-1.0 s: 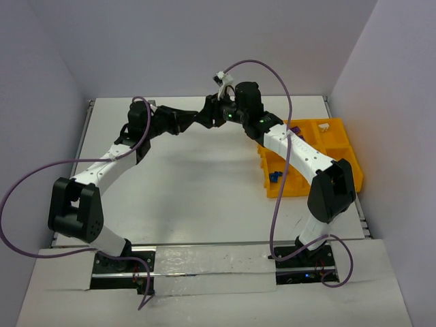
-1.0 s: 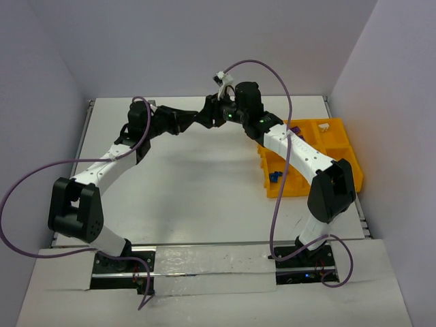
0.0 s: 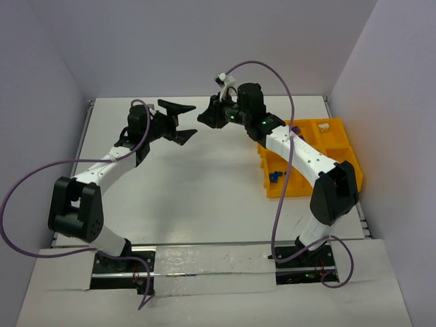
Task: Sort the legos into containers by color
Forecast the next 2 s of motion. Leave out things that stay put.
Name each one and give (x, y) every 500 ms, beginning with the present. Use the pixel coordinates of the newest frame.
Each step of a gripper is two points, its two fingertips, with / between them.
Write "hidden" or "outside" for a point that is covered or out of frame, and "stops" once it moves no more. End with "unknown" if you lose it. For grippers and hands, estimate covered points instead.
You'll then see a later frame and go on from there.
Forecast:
robot's left gripper: (196, 129)/(194, 107) (167, 112)/(181, 102) (161, 117)/(180, 112) (161, 119)/(180, 117) (153, 127)/(173, 127)
robot's right gripper: (199, 117)/(201, 116) (264, 140)/(266, 138) (277, 171)/(283, 168) (274, 165)/(286, 160) (258, 112)/(277, 107)

